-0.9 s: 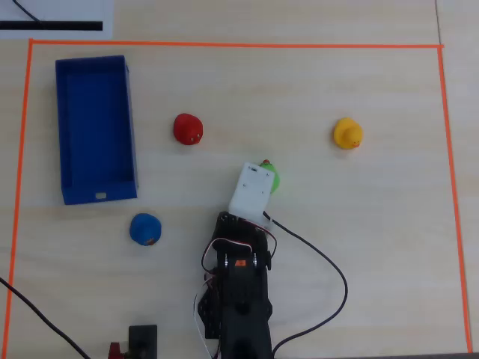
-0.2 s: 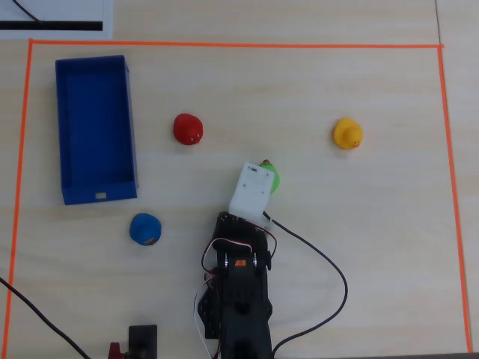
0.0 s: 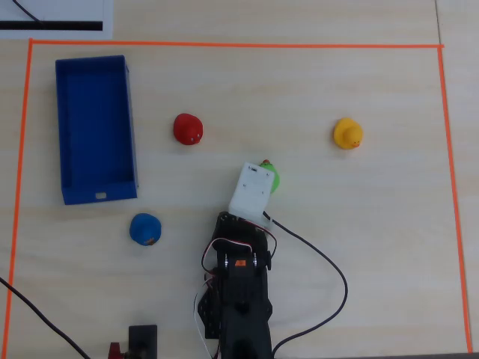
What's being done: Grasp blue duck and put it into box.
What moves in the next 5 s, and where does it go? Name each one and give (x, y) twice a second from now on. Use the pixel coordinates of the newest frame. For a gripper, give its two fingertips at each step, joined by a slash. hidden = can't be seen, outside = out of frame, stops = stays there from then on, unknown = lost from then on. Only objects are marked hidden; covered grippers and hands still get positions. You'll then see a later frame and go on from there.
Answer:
black robot gripper: (244, 227)/(238, 225) (244, 227)/(238, 225) (244, 227)/(238, 225) (244, 227)/(238, 225) (232, 216)/(208, 213) (200, 214)/(163, 212) (165, 225)/(131, 225) (163, 229)/(134, 227) (164, 230)/(140, 227) (169, 228)/(150, 226) (143, 189)/(119, 185)

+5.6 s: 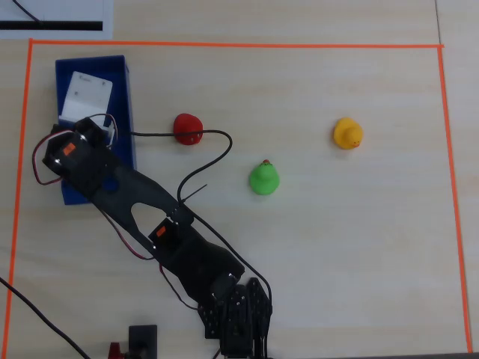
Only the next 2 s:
black robot gripper: (112, 143)/(83, 137) (160, 150)/(138, 145) (203, 162)/(186, 157) (221, 191)/(209, 188) (239, 221)/(232, 220)

